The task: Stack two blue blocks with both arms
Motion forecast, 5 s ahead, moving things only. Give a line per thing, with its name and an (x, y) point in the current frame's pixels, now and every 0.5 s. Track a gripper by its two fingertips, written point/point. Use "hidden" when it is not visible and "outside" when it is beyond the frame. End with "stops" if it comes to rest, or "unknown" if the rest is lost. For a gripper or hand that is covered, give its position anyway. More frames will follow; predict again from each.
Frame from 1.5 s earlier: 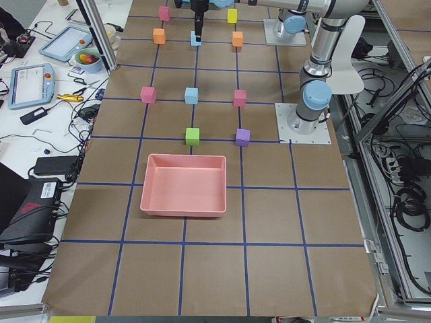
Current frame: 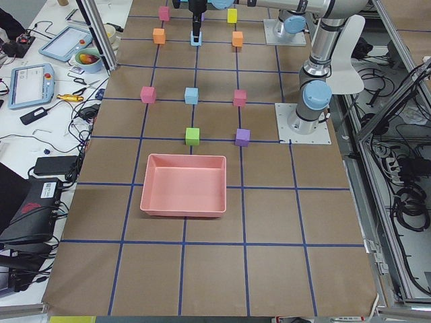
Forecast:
light blue block: (195, 38) (195, 38) (195, 38) (195, 38) (195, 38) (195, 38) (201, 44) (210, 53) (216, 60) (218, 62) (219, 63)
robot's right gripper: outside (197, 7)/outside (191, 25)/(193, 16) (192, 34)/(194, 26) (193, 38)/(195, 30) (194, 41)/(195, 34) (194, 38)/(195, 33) (203, 51)/(204, 45) (215, 62)/(216, 57) (218, 64)/(219, 59) (218, 66)/(219, 61)

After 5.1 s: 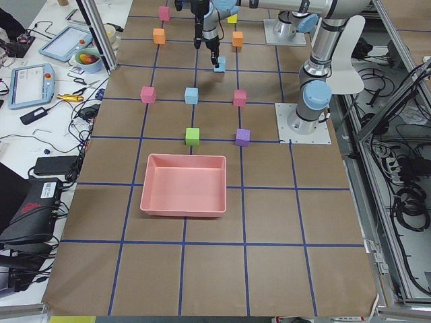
light blue block: (191, 96) (191, 96) (191, 96) (191, 96) (191, 95) (191, 95) (191, 94) (198, 77) (205, 58) (212, 56) (216, 56)
robot's left gripper: (199, 44)/(200, 31) (199, 44)/(200, 31) (196, 49)/(197, 36) (188, 72)/(190, 59) (187, 92)/(188, 79) (189, 99)/(190, 87) (190, 99)/(190, 91) (193, 80)/(193, 73) (206, 60)/(206, 53) (214, 58)/(214, 52) (216, 60)/(216, 54)
robot's right gripper: (217, 67)/(218, 62) (216, 69)/(218, 62) (215, 68)/(217, 58) (209, 49)/(212, 40) (205, 26)/(208, 18) (210, 6)/outside outside outside outside stops

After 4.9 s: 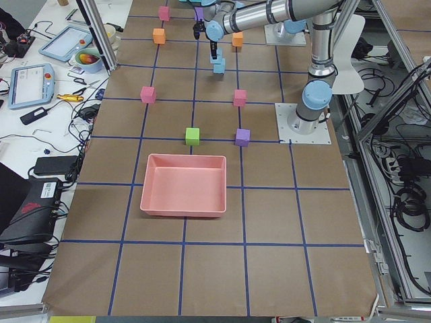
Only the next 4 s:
robot's left gripper: (215, 59)/(215, 53) (218, 61)/(218, 55) (218, 60)/(217, 54) (218, 60)/(218, 54) (218, 62)/(218, 53) (214, 53)/(213, 41) (206, 34)/(206, 20) (201, 38)/(202, 24) (199, 44)/(201, 30)

